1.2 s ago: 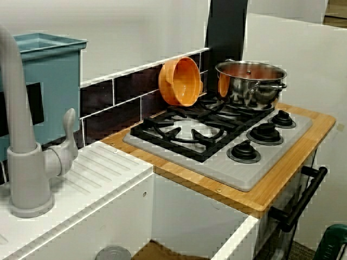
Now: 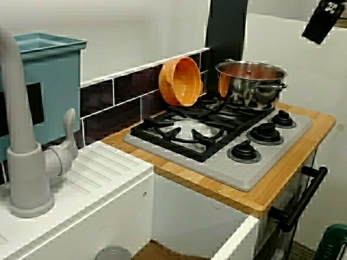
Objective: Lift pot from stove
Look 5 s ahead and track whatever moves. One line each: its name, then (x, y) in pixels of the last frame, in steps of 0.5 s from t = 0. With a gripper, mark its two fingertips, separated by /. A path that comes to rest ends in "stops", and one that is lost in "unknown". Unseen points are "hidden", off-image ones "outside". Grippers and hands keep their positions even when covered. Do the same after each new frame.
black robot gripper: (304, 34)/(316, 42) (285, 41)/(298, 52) (266, 48)/(280, 62) (246, 56)/(263, 72) (228, 57)/(245, 73) (209, 57)/(228, 73) (197, 57)/(216, 74) (193, 58)/(212, 75) (190, 60)/(209, 77) (184, 57)/(203, 74) (178, 55)/(196, 71)

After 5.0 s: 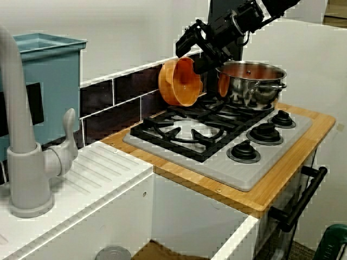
orange pot: (180, 81) (180, 81) (180, 81) (182, 81) (185, 80) (180, 73) (176, 51) (183, 25) (189, 7) (193, 4) (197, 0)
black robot gripper: (178, 55)/(196, 71) (171, 57)/(189, 73) (164, 58)/(182, 74) (163, 62)/(176, 74) (165, 67)/(170, 73) (160, 60)/(165, 67) (151, 39)/(158, 45) (159, 15)/(166, 20) (164, 1)/(171, 4) outside outside

